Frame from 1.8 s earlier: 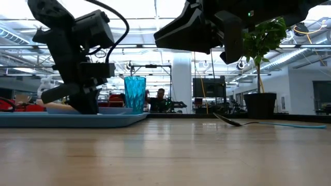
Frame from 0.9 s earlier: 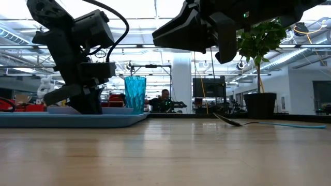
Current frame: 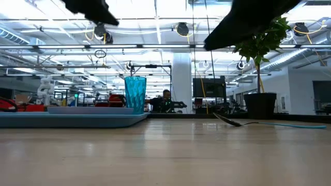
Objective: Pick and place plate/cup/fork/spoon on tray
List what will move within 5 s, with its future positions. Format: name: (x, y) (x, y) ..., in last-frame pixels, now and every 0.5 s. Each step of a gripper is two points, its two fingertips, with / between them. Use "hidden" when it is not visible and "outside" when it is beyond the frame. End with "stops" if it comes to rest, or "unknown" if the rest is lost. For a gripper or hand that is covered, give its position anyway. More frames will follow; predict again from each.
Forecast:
spoon with blue handle: (267, 123) (267, 123) (267, 123) (267, 123) (267, 123) (267, 123) (259, 112) (241, 87) (214, 48) (203, 22) (197, 26)
robot's left gripper: (119, 25)/(115, 22) (123, 2)/outside (127, 6)/(124, 2) (125, 14)/(123, 10) (126, 15)/(124, 11) (142, 27)/(141, 24) (146, 28)/(145, 26) (151, 28)/(152, 26) (169, 31)/(173, 27) (192, 32)/(197, 25) (198, 37)/(202, 30)
robot's right gripper: (205, 44)/(205, 47) (255, 80)/(253, 79) (258, 101)/(255, 99) (261, 108)/(256, 105) (253, 121)/(251, 118) (257, 125)/(257, 125) (250, 112)/(250, 112) (230, 85)/(230, 85) (206, 41)/(206, 41) (198, 11)/(198, 11) (188, 18)/(188, 18)

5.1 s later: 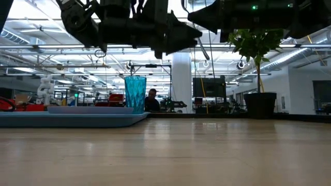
spoon with blue handle: (195, 28) (195, 28) (195, 29) (195, 29) (196, 27) (196, 26) (188, 27) (182, 31) (183, 36) (185, 35) (190, 31)
robot's left gripper: (198, 41)/(202, 34) (197, 41)/(202, 33) (197, 37)/(202, 30) (200, 42)/(202, 39) (205, 31)/(207, 27) (206, 30)/(207, 27) (204, 25)/(204, 25) (189, 44)/(189, 44) (190, 50)/(190, 50) (184, 50)/(185, 48) (179, 31)/(184, 30)
robot's right gripper: (187, 17)/(187, 17) (187, 17)/(187, 17) (187, 17)/(187, 17) (186, 19)/(186, 19) (186, 19)/(186, 19) (186, 19)/(186, 19) (186, 19)/(186, 20) (185, 22)/(185, 30) (177, 26)/(177, 30) (180, 29)/(180, 29) (190, 22)/(190, 22)

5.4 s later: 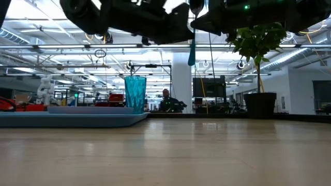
spoon with blue handle: (194, 28) (195, 29) (195, 29) (196, 30) (196, 30) (193, 18) (195, 14) (193, 13) (193, 13) (193, 10) (192, 10)
robot's left gripper: (189, 37)/(195, 35) (194, 40)/(201, 40) (194, 40)/(200, 40) (198, 41)/(199, 41) (200, 42)/(201, 42) (199, 31)/(199, 31) (203, 28)/(203, 28) (199, 29)/(198, 28) (197, 29)/(197, 29) (198, 26)/(197, 24) (195, 40)/(194, 37)
robot's right gripper: (190, 23)/(190, 23) (190, 24)/(190, 24) (190, 24)/(190, 24) (191, 27)/(191, 27) (189, 30)/(191, 33) (197, 14)/(196, 19) outside/(192, 1) outside outside outside outside

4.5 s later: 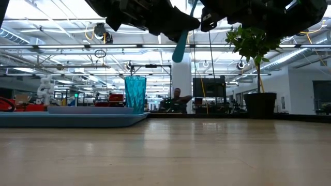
spoon with blue handle: (193, 10) (192, 10) (191, 10) (191, 4) (192, 5) stops
robot's left gripper: (198, 26)/(197, 24) (195, 40)/(194, 37) (194, 39)/(194, 37) (193, 21)/(193, 21) (196, 34)/(195, 34) (194, 30)/(194, 30) stops

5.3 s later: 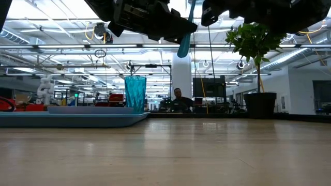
spoon with blue handle: (193, 5) (185, 6) (189, 6) (192, 6) (198, 5) (203, 4) (204, 3) (203, 2) (198, 3) (192, 4) (191, 5)
robot's left gripper: (194, 29)/(194, 29) (190, 32)/(189, 32) (191, 32)/(191, 32) (191, 33)/(191, 32) (196, 38)/(194, 34) (198, 27)/(198, 23) (209, 19)/(209, 16) (209, 8)/(209, 8) (208, 14)/(207, 14) (196, 7)/(195, 7) (195, 8)/(195, 7)

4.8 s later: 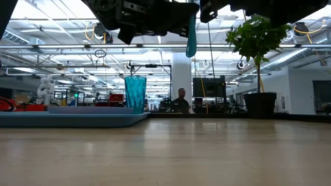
spoon with blue handle: (192, 4) (190, 7) (186, 17) (184, 21) (183, 24) (182, 27) (182, 29) (182, 30) (195, 31) (207, 29) (217, 26)
robot's left gripper: (196, 7)/(195, 7) (193, 12)/(193, 11) (187, 28)/(187, 28) (186, 30)/(185, 30) (179, 40)/(178, 40) (182, 37)/(181, 37) (181, 35)/(179, 34) (186, 44)/(184, 43) (186, 53)/(185, 51) (196, 31)/(200, 28) (203, 32)/(209, 30)
robot's right gripper: outside outside outside/(191, 2) (190, 2)/(182, 13) (186, 4)/(180, 13) (181, 5)/(176, 13) (178, 6)/(177, 7) (179, 14)/(179, 14) (188, 20)/(188, 20) (208, 18)/(208, 18) (212, 19)/(212, 19)

